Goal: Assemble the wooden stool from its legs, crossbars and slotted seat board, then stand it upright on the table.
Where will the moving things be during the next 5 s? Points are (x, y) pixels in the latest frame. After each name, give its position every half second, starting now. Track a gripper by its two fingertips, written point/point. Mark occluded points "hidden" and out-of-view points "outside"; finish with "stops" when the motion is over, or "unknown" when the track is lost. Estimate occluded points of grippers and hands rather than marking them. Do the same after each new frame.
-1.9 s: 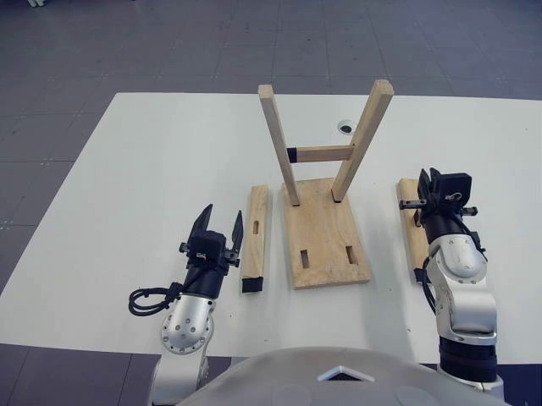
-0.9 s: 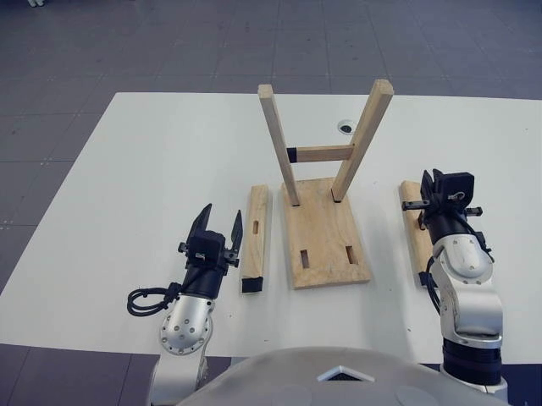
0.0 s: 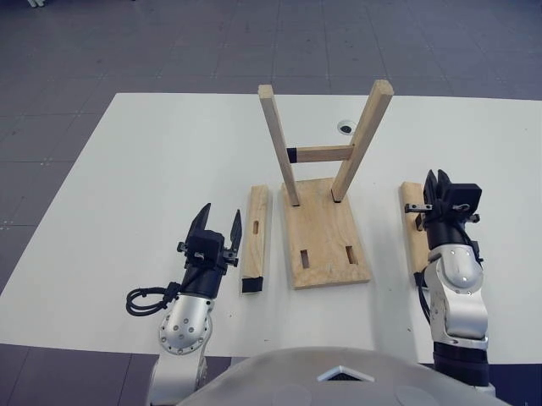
right gripper: (430, 169)/(440, 169) (422, 174)/(431, 173) (416, 174)/(424, 173) (418, 173)/(427, 173) (422, 173)/(431, 172) (422, 172)/(440, 171) (433, 152)/(465, 150) (476, 84)/(500, 83) (488, 35)/(508, 35) (448, 130)/(465, 130) (478, 162)/(518, 162)

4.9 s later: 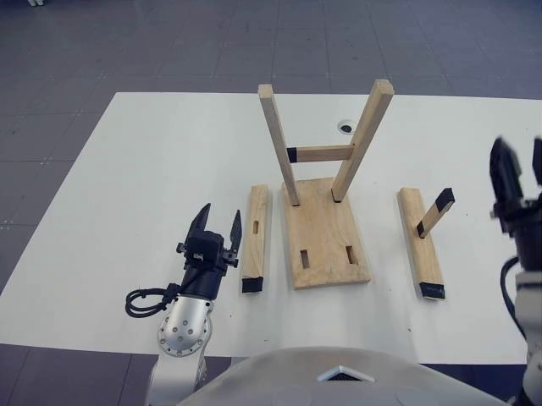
short wooden crossbar with black ends: (435, 212) (435, 212) (438, 212) (440, 211) (441, 211) (437, 211) (481, 170) (496, 135) (443, 143) (380, 162) (362, 174)
slotted wooden leg: (421, 243) (421, 243) (423, 242) (425, 241) (425, 240) (423, 240) (447, 196) (410, 151) (331, 159) (270, 187) (259, 201)
left gripper: (210, 203)/(239, 210) (206, 203)/(235, 210) (204, 205)/(233, 211) (202, 208)/(232, 213) (200, 209)/(229, 214) (197, 208)/(227, 214) (204, 204)/(232, 212) (243, 199)/(257, 229) (283, 191)/(288, 237) (305, 183)/(313, 232) (303, 191)/(319, 235)
right gripper: (499, 137)/(538, 137) (395, 261)/(441, 260) (403, 251)/(447, 252) (411, 242)/(453, 243) (415, 240)/(452, 241) (413, 249)/(441, 248) (435, 216)/(463, 216) (415, 206)/(439, 190) (358, 229)/(376, 200) (311, 250)/(328, 217) (301, 262)/(320, 229)

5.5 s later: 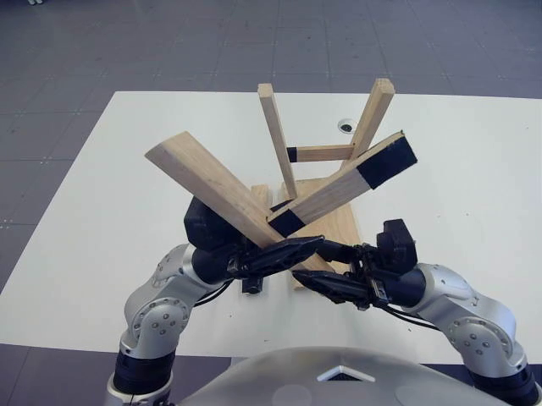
short wooden crossbar with black ends: (344, 185) (347, 186) (351, 187) (328, 177) (314, 183) (318, 206) (319, 214) (323, 219) (328, 224) (333, 228) (340, 233)
slotted wooden leg: (247, 216) (249, 215) (252, 215) (236, 203) (241, 199) (253, 213) (255, 222) (261, 228) (265, 228) (269, 227) (277, 232)
left gripper: (302, 200)/(324, 238) (304, 200)/(326, 236) (307, 200)/(327, 234) (291, 189)/(310, 220) (290, 187)/(302, 214) (300, 203)/(307, 230) (302, 212)/(308, 238) (306, 217)/(312, 243) (311, 220)/(315, 246) (316, 223)/(318, 249) (323, 226)/(325, 252)
right gripper: (291, 273)/(312, 241) (294, 272)/(313, 241) (296, 271)/(314, 240) (319, 264)/(326, 225) (362, 249)/(371, 211) (383, 236)/(399, 204) (379, 232)/(396, 202) (376, 231)/(394, 201) (399, 213)/(422, 191) (429, 190)/(458, 179) (450, 164)/(484, 164)

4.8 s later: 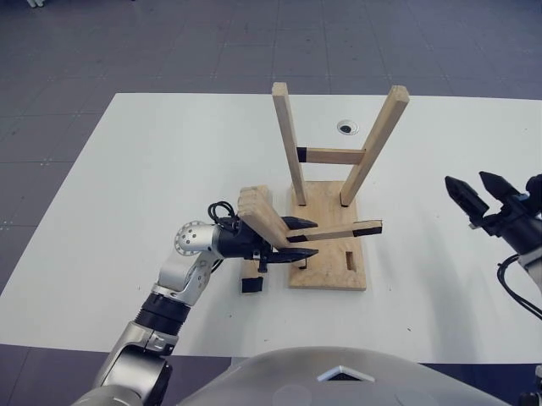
short wooden crossbar with black ends: (335, 231) (348, 235) (350, 235) (351, 245) (351, 255) (344, 246) (339, 242) (336, 240) stops
slotted wooden leg: (271, 227) (287, 239) (290, 230) (288, 244) (287, 257) (280, 242) (277, 236) stops
left gripper: (318, 225)/(319, 251) (329, 227)/(333, 254) (331, 228)/(335, 255) (323, 243)/(326, 270) (314, 257)/(317, 286) (297, 227)/(308, 269) (274, 227)/(298, 264) (251, 235)/(289, 263) (223, 237)/(268, 251) (226, 249)/(273, 258) (235, 255)/(271, 260)
right gripper: (446, 176)/(479, 172) (455, 146)/(491, 152) (452, 142)/(489, 149) (447, 139)/(483, 145) (442, 135)/(478, 140) (441, 137)/(477, 141) (443, 138)/(480, 143) (446, 139)/(484, 144) stops

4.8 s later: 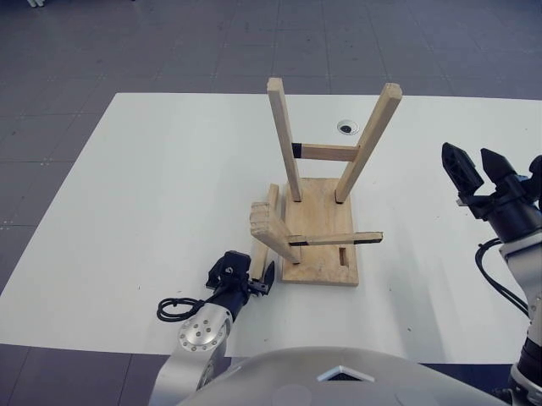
slotted wooden leg: (263, 238) (245, 238) (220, 226) (150, 100) (182, 42) (333, 125) (337, 138) (324, 104) (320, 111) (317, 105) (340, 111)
left gripper: (230, 254)/(274, 261) (243, 258)/(268, 260) (218, 245)/(237, 245) (128, 135)/(150, 131) (131, 90)/(158, 91) (237, 157)/(247, 181) (246, 180)/(252, 206) (233, 123)/(230, 139) (232, 124)/(227, 141) (228, 124)/(224, 141) (242, 132)/(237, 149)
right gripper: (444, 142)/(482, 149) (445, 141)/(482, 147) (447, 140)/(485, 147) (464, 104)/(499, 97) (400, 139)/(402, 72) (331, 184)/(314, 90) (315, 181)/(301, 96) (324, 156)/(317, 95) (333, 191)/(312, 86) (330, 176)/(319, 74) (326, 191)/(308, 94)

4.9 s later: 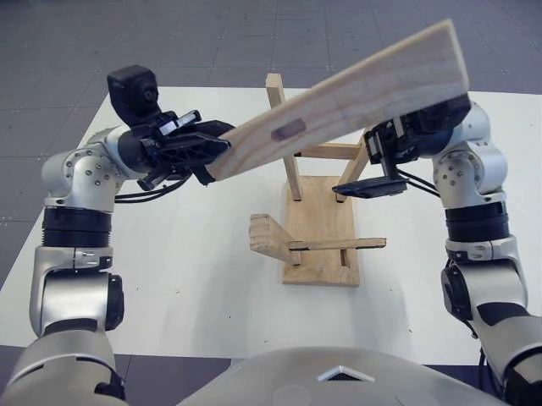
short wooden crossbar with black ends: (337, 244) (337, 244) (337, 244) (337, 244) (337, 244) (337, 244) (337, 243) (337, 243) (336, 243) (324, 245) (323, 245)
slotted wooden leg: (274, 239) (274, 239) (274, 239) (274, 239) (274, 239) (274, 239) (274, 238) (273, 238) (273, 238) (260, 235) (259, 235)
slotted wooden leg: (336, 104) (356, 140) (359, 139) (392, 93) (425, 47) (486, 106) (489, 186) (465, 208) (439, 217) (412, 228) (423, 238)
left gripper: (236, 128)/(231, 145) (266, 150)/(262, 164) (268, 151)/(262, 165) (243, 124)/(238, 141) (218, 98)/(214, 117) (156, 90)/(166, 106) (141, 94)/(157, 108) (146, 96)/(161, 108) (152, 96)/(166, 107) stops
right gripper: (331, 189)/(315, 93) (305, 199)/(282, 99) (293, 189)/(276, 141) (316, 146)/(309, 95) (340, 102)/(342, 49) (422, 131)/(437, 96) (425, 209)/(433, 181) (404, 232)/(410, 205) (383, 239)/(388, 212) (366, 247)/(371, 222) (368, 250)/(379, 226)

